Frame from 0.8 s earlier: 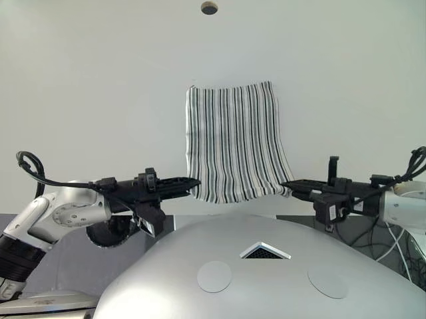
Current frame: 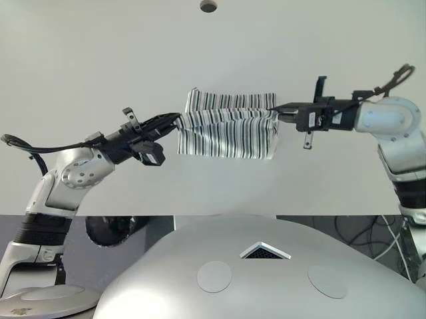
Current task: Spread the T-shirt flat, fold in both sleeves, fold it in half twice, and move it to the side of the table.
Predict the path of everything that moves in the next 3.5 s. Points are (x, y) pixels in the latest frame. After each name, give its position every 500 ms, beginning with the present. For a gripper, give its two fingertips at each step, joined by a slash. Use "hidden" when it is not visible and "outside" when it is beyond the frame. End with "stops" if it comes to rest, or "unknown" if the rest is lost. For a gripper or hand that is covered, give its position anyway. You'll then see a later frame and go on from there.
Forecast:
striped cloth: (228, 126) (231, 120) (230, 113) (237, 108) (251, 86) (325, 68) (379, 67) (396, 68)
left gripper: (180, 114)/(180, 118) (190, 97)/(190, 102) (174, 54)/(186, 75) (116, 4)/(156, 13) (96, 0)/(145, 3) (84, 0)/(134, 8) (78, 0)/(127, 7) (76, 0)/(125, 2)
right gripper: (269, 109)/(272, 115) (269, 98)/(270, 102) (264, 104)/(270, 83) (248, 101)/(260, 70) (247, 91)/(260, 62) (324, 76)/(350, 60) (352, 51)/(392, 45) (326, 15)/(377, 13)

